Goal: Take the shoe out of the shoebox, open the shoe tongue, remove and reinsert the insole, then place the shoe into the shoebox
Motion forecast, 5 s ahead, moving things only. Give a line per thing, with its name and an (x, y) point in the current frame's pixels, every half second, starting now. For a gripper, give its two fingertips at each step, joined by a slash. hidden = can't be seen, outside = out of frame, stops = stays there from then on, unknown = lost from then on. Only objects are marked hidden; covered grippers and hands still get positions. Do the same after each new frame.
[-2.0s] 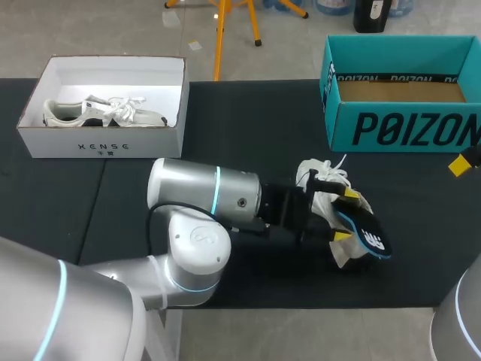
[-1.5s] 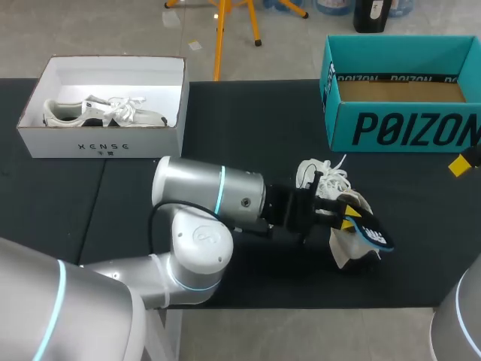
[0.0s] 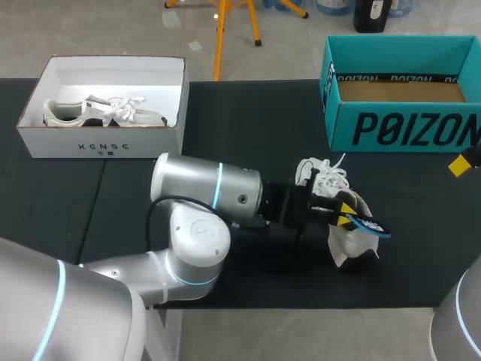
black insole with blue edge: (354, 213) (351, 212) (349, 211) (347, 209) (345, 207) (346, 208) (345, 206) (342, 205) stops
robot's left gripper: (355, 215)/(355, 218) (345, 209)/(344, 210) (354, 204)/(350, 218) (353, 214)/(353, 215) (347, 214)/(346, 214) (355, 205)/(350, 222) (347, 211)/(347, 212) (351, 208)/(350, 213) (354, 206)/(350, 219) (345, 210)/(345, 211) (352, 211)/(348, 221)

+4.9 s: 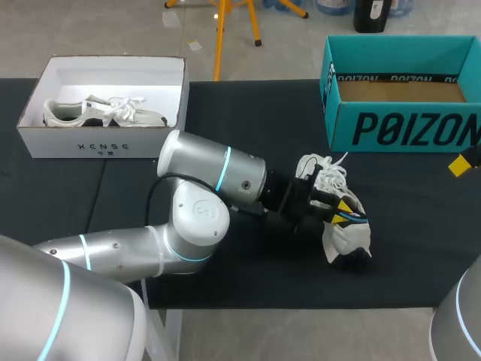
robot's left gripper: (351, 213)/(349, 218) (347, 197)/(333, 229) (344, 189)/(318, 221) (349, 190)/(315, 216) (348, 209)/(338, 215) (341, 218)/(341, 218) (348, 219)/(348, 219) (349, 222)/(349, 222) (353, 236)/(353, 236) stops

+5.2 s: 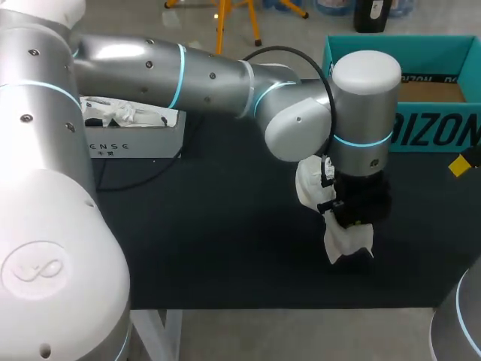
robot's left gripper: (352, 228)/(352, 228) (344, 213)/(344, 214) (357, 209)/(335, 219) (366, 185)/(332, 202) (343, 173)/(325, 182) (339, 198)/(339, 198) (343, 183)/(328, 194) (350, 178)/(320, 200) (347, 189)/(326, 217) (349, 194)/(343, 227) (351, 205)/(352, 241)
robot's right gripper: (454, 174)/(472, 166) (454, 174)/(472, 166) (454, 174)/(472, 166) (454, 174)/(471, 166) (454, 174)/(471, 166) (454, 174)/(472, 166) (454, 174)/(472, 166) outside stops

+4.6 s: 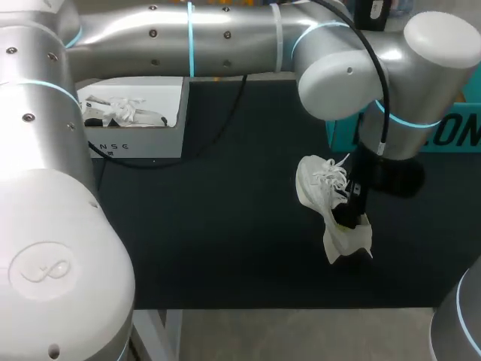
white sneaker: (334, 211) (334, 211) (334, 211) (334, 211) (334, 211) (323, 189) (300, 172) (275, 156) (274, 155) (268, 146) (213, 110)
black insole with blue edge: (335, 209) (335, 209) (335, 209) (335, 209) (335, 209) (329, 195) hidden hidden hidden hidden hidden
robot's left gripper: (350, 194)/(344, 227) (352, 208)/(354, 246) (348, 215)/(354, 254) (350, 219)/(356, 256) (354, 230)/(359, 251) (356, 242)/(356, 245) (294, 211)/(293, 213) (244, 180)/(242, 181) (244, 180)/(242, 181) (225, 153)/(223, 153) (149, 103)/(146, 103)

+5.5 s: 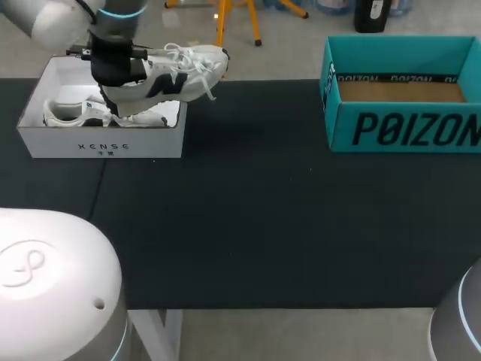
white sneaker: (164, 79) (154, 67) (147, 65) (117, 62) (111, 63) (113, 70) (114, 79) (115, 87) (116, 90) stops
robot's left gripper: (104, 77)/(101, 77) (97, 68)/(94, 68) (95, 58)/(91, 58) (57, 38)/(54, 37) (55, 39)/(52, 38) (60, 55)/(57, 54) (63, 69)/(61, 68) (65, 80)/(63, 79) (74, 73)/(59, 67) (83, 61)/(51, 55) (75, 76)/(40, 74)

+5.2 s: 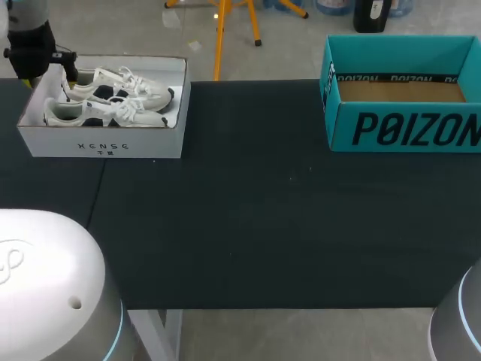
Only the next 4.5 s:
white sneaker: (116, 91) (116, 91) (116, 91) (116, 91) (120, 89) (124, 88) stops
white sneaker: (104, 119) (104, 119) (104, 119) (104, 119) (110, 117) (108, 102) (130, 90) (181, 101) (247, 146) (275, 180)
robot's left gripper: (70, 89)/(34, 87) (62, 109)/(26, 108) (70, 107)/(36, 106) (69, 111)/(38, 111) (59, 114)/(52, 114) (52, 100)/(48, 100) (62, 67)/(59, 67) (121, 80)/(118, 80) (184, 131)/(180, 131) (214, 168)/(211, 168)

